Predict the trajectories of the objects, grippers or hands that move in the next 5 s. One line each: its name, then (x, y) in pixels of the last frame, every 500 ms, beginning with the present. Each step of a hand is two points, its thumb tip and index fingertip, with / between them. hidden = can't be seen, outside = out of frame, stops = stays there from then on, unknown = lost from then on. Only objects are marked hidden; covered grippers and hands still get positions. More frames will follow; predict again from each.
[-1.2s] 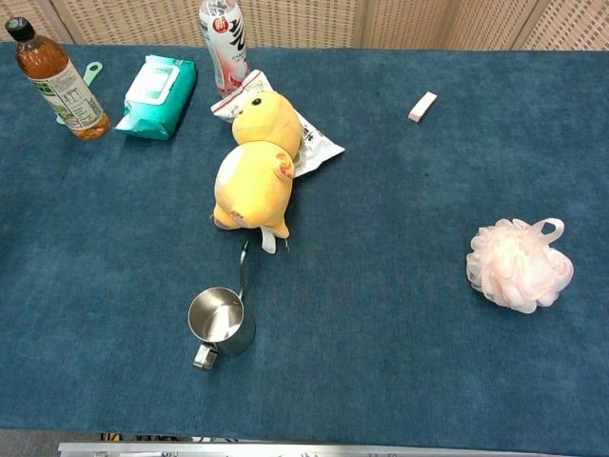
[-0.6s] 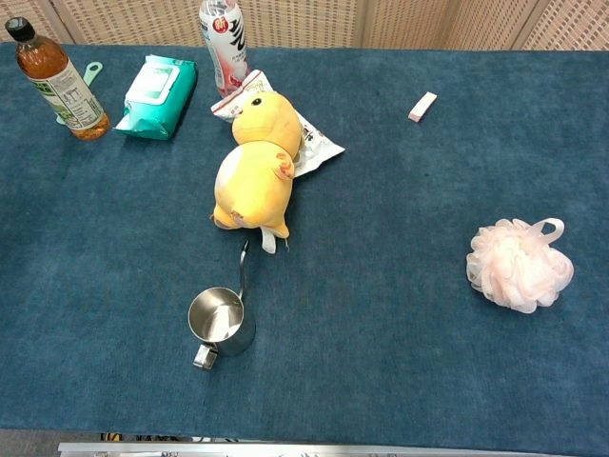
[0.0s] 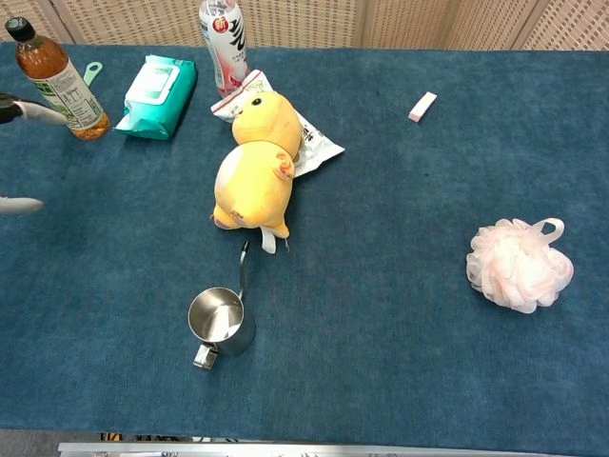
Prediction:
robot hand: (41, 205)/(66, 120) (111, 166)/(157, 108) (152, 167)/(201, 102) (193, 205)/(241, 125) (219, 238)/(266, 154) (215, 233)/(260, 149) (207, 230)/(251, 145) (195, 241)/(241, 154) (194, 242)/(240, 154) (205, 239)/(249, 153) (180, 251)/(228, 162)

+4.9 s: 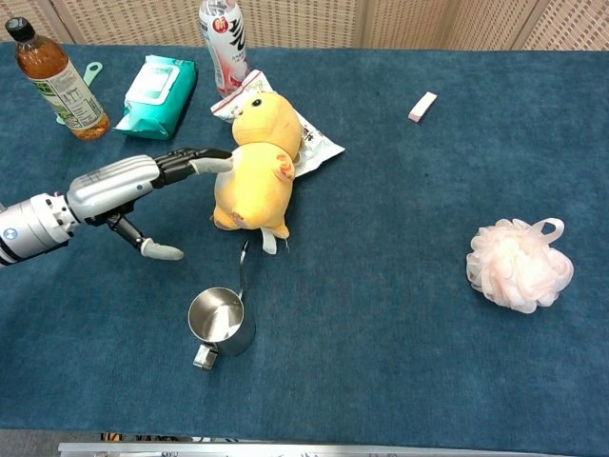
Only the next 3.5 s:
robot hand: (182, 254)/(231, 166) (170, 233)/(211, 137) (98, 187)/(110, 80) outside outside outside outside outside

